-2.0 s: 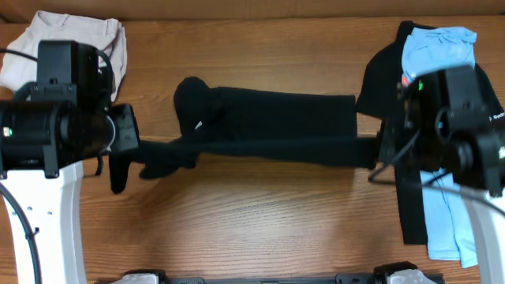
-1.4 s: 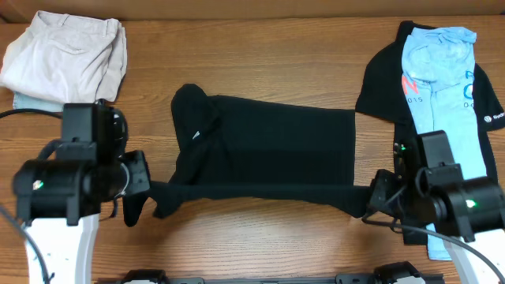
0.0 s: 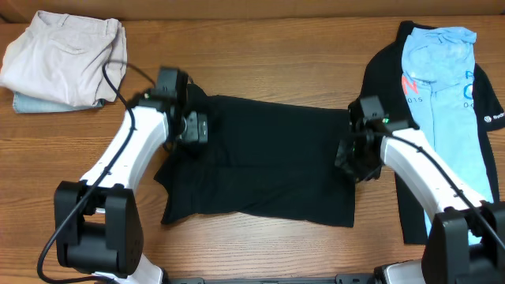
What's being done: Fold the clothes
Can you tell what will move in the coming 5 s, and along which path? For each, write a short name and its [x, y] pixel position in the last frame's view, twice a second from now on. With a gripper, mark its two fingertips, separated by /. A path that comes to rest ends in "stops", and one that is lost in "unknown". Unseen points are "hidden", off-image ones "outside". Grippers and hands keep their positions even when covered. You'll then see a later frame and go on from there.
black t-shirt: [259, 159] [259, 159] [259, 159] [259, 159] [259, 159] [258, 159] [253, 157] [248, 154] [243, 152] stops
robot's left gripper: [164, 135]/[200, 132] [181, 88]/[219, 96] [198, 115]/[221, 123] [192, 121]/[193, 121] [206, 103]/[223, 106] [214, 124]/[221, 125] [197, 114]/[197, 114] [136, 115]/[136, 115] [109, 126]/[149, 128] [148, 71]/[184, 75] [165, 84]/[198, 92]
robot's right gripper: [338, 168]/[351, 172] [332, 137]/[360, 143] [333, 136]/[363, 143] [332, 135]/[363, 141] stops

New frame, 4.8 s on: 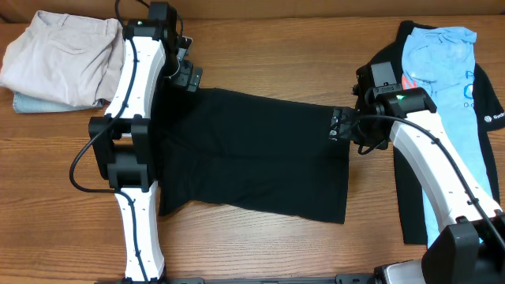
black t-shirt: [243, 152] [243, 152] [243, 152] [243, 150] [239, 143] [242, 151] [243, 153] [243, 153] [243, 153] [237, 144] [234, 141]
robot's left gripper: [162, 81]/[195, 88] [165, 82]/[197, 92] [168, 82]/[191, 89] [175, 75]/[175, 75] [188, 76]/[188, 76] [183, 141]/[189, 141] [171, 110]/[204, 115] [186, 113]/[209, 119] [200, 105]/[200, 105] [190, 43]/[190, 43] [170, 37]/[170, 37]
robot's right gripper: [331, 132]/[363, 138] [331, 132]/[363, 138] [331, 130]/[362, 136] [331, 129]/[362, 135] [331, 133]/[363, 139] [332, 137]/[364, 142] [331, 135]/[364, 141] [331, 134]/[364, 139] [331, 133]/[364, 138] [326, 101]/[359, 105] [330, 98]/[354, 101]

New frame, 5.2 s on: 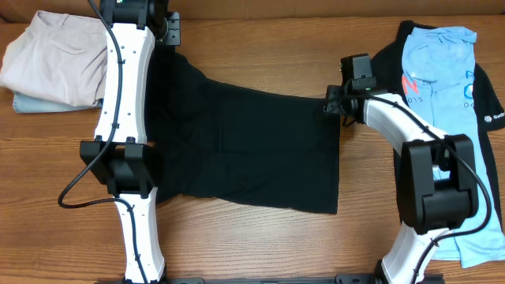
black t-shirt: [234, 140] [234, 140] [235, 136] [236, 143] [238, 150] [236, 156] [235, 157] [235, 157] [235, 157] [275, 155] [271, 152]
robot's left gripper: [161, 37]/[162, 37] [160, 38]/[160, 38] [157, 49]/[157, 49] [167, 73]/[167, 73] [166, 100]/[167, 100] [169, 141]/[169, 141] [162, 133]/[173, 134] [143, 119]/[181, 119] [129, 52]/[172, 50] [112, 52]/[159, 50] [110, 53]/[157, 52]
robot's right gripper: [331, 100]/[350, 103] [328, 102]/[334, 103] [337, 89]/[337, 89] [346, 104]/[346, 104] [345, 118]/[345, 118] [346, 145]/[349, 146] [353, 156]/[362, 159] [332, 154]/[356, 162] [327, 162]/[327, 163] [370, 155]/[370, 155] [347, 139]/[348, 139]

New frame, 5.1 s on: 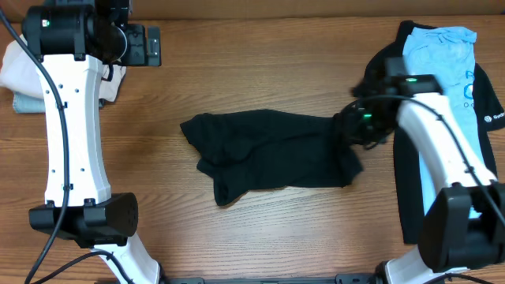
black t-shirt: [268, 152] [262, 152] [262, 152] [262, 152] [264, 152] [248, 151] [230, 150] [233, 151] [243, 152] [249, 152] [249, 152]
robot's left gripper: [111, 54]/[157, 52] [112, 57]/[158, 55] [155, 97]/[191, 93] [186, 142]/[216, 138] [203, 159]/[235, 159] [209, 165]/[210, 165] [182, 128]/[183, 128] [250, 140]/[266, 146] [242, 131]/[280, 140] [185, 78]/[228, 74] [145, 95]/[187, 88]
robot's right gripper: [338, 139]/[338, 139] [274, 147]/[309, 146] [312, 134]/[347, 143] [313, 132]/[348, 140] [313, 133]/[348, 141] [314, 133]/[347, 141] [314, 131]/[346, 138] [314, 129]/[347, 136] [335, 121]/[366, 135] [293, 140]/[319, 140] [259, 155]/[277, 146]

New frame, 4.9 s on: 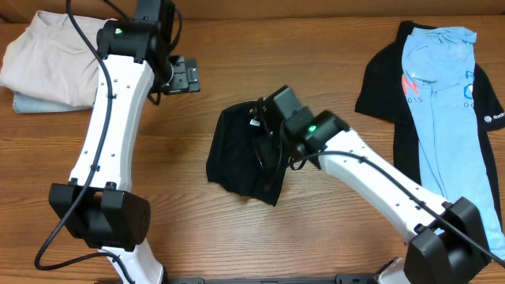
black t-shirt: [249, 152] [249, 152] [255, 157] [258, 159] [258, 159] [258, 159] [258, 159] [269, 155] stops
robot's right gripper: [257, 152]/[277, 143] [274, 160]/[274, 160] [289, 194]/[305, 192] [264, 147]/[285, 143] [263, 127]/[281, 125] [281, 115]/[299, 114] [281, 111]/[285, 111] [323, 103]/[324, 103] [309, 129]/[337, 133] [267, 179]/[288, 177] [286, 193]/[286, 193]

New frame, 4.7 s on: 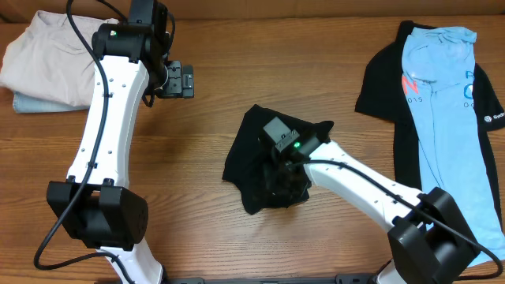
black t-shirt: [271, 158] [271, 158] [271, 158] [268, 155] [256, 146] [245, 138] [242, 136] [240, 135] [230, 122] [185, 71] [130, 16]
robot's left gripper: [144, 94]/[186, 91] [155, 103]/[195, 100] [227, 129]/[263, 142] [240, 161]/[269, 182] [192, 141]/[225, 155] [243, 120]/[268, 148] [245, 135]/[266, 163] [244, 136]/[258, 155] [233, 139]/[233, 140] [175, 57]/[176, 58] [51, 14]/[53, 14]
robot's right gripper: [270, 188]/[287, 186] [286, 193]/[286, 193] [333, 124]/[353, 133] [356, 121]/[377, 132] [355, 121]/[378, 132] stops

